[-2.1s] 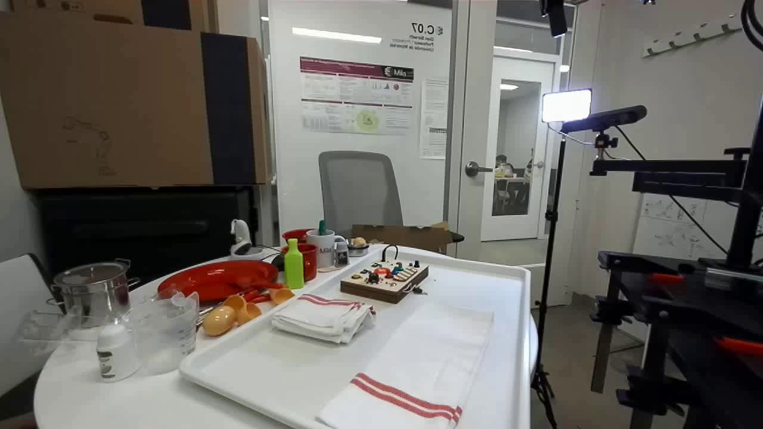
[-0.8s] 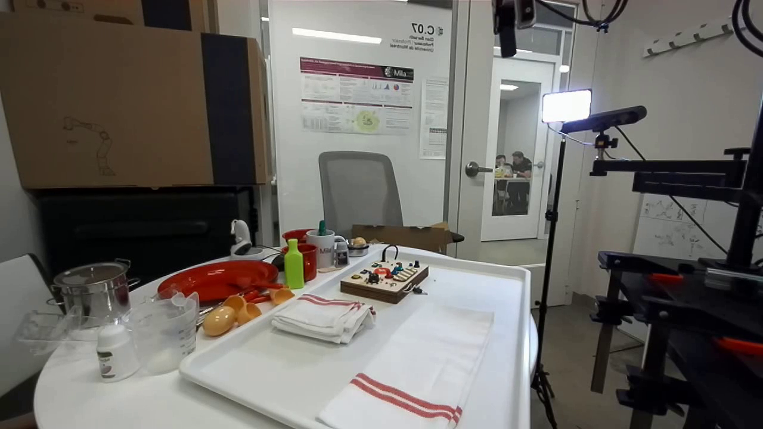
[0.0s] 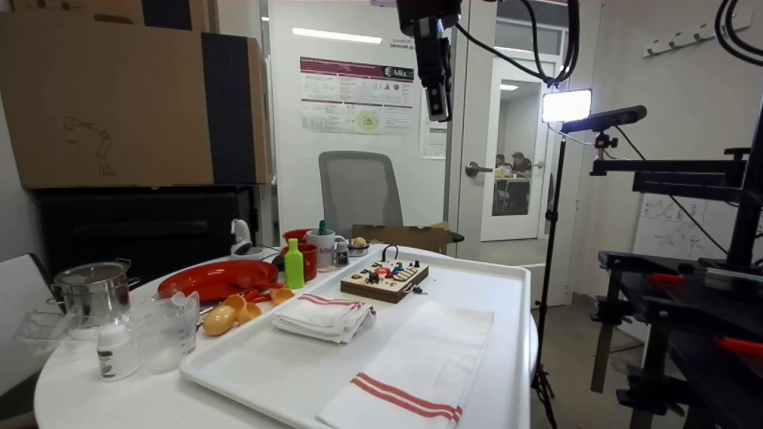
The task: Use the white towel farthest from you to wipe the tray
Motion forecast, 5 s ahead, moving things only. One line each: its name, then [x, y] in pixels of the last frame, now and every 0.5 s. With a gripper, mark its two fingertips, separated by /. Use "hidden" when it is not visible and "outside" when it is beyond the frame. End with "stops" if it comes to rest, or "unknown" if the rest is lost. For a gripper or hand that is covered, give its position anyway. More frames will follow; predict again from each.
gripper: [443, 121]/[437, 121] [422, 134]/[414, 131] [369, 184]/[345, 189] [355, 200]/[325, 209] [333, 213]/[299, 225] [330, 238]/[296, 256] [344, 263]/[313, 283] [351, 281]/[321, 302] [342, 281]/[312, 302] [337, 289]/[312, 311] [333, 296]/[310, 319]

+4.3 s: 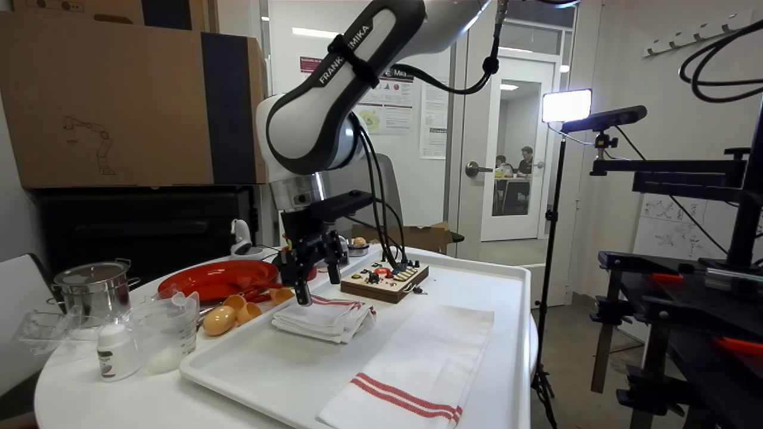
folded white towel with red stripes: [323, 317] [323, 317] [323, 318] [322, 318] [320, 317] [317, 318] [303, 330] [292, 351] [303, 342] [322, 322] [338, 308]
gripper: [336, 284]/[309, 306] [335, 293]/[311, 316] [332, 300]/[310, 324] [329, 309]/[311, 328] [319, 314]/[314, 319] [317, 315]/[314, 319] [302, 329]/[299, 334] [291, 349]/[289, 354] [301, 341]/[299, 346] [322, 320]/[319, 324] [341, 304]/[338, 307]

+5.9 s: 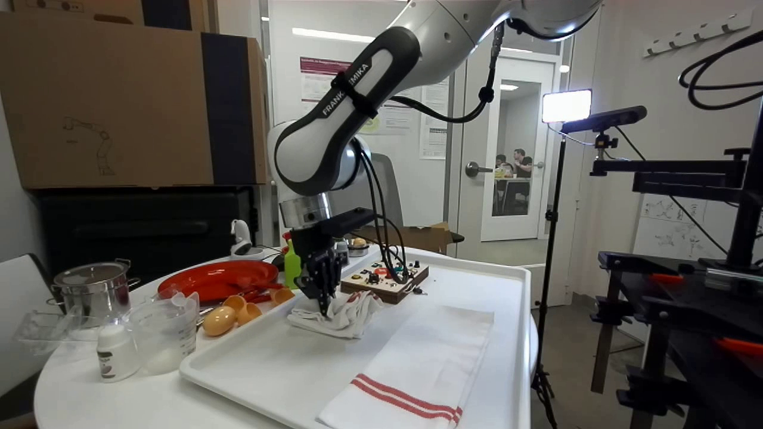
folded white towel with red stripes: [334, 315] [311, 340] [291, 363] [288, 359] [309, 331] [327, 315] [337, 309] [349, 309] [360, 316] [354, 329] [328, 348]
gripper: [333, 313]/[330, 316] [310, 336]/[306, 340] [286, 362]/[280, 367] [285, 355]/[279, 360] [312, 323]/[307, 327] [332, 308]/[327, 311] [342, 302]/[337, 305] [345, 304]/[341, 307] [361, 311]/[356, 314] [354, 325]/[350, 329] [324, 341]/[319, 346]

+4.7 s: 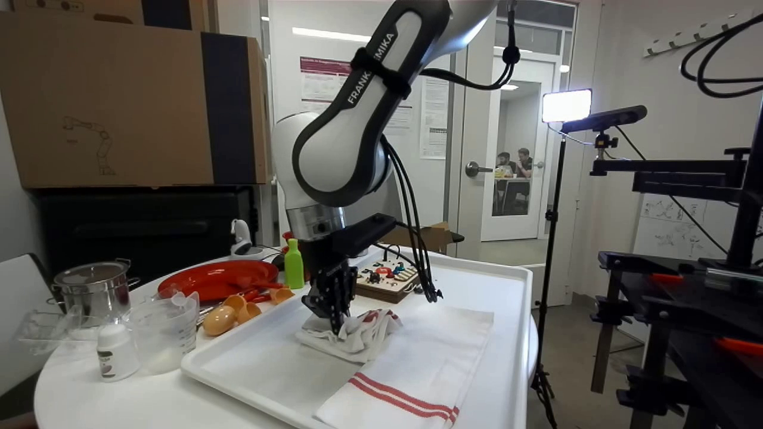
folded white towel with red stripes: [349, 335] [317, 354] [294, 360] [280, 362] [277, 359] stops
gripper: [345, 331]/[341, 335] [314, 346]/[310, 352] [288, 354]/[283, 360] [278, 354]/[273, 360] [277, 347]/[270, 352] [282, 340]/[265, 355] [292, 324]/[253, 358] [280, 286]/[237, 312] [275, 250]/[232, 269] [311, 248]/[278, 264] [332, 240]/[303, 254]

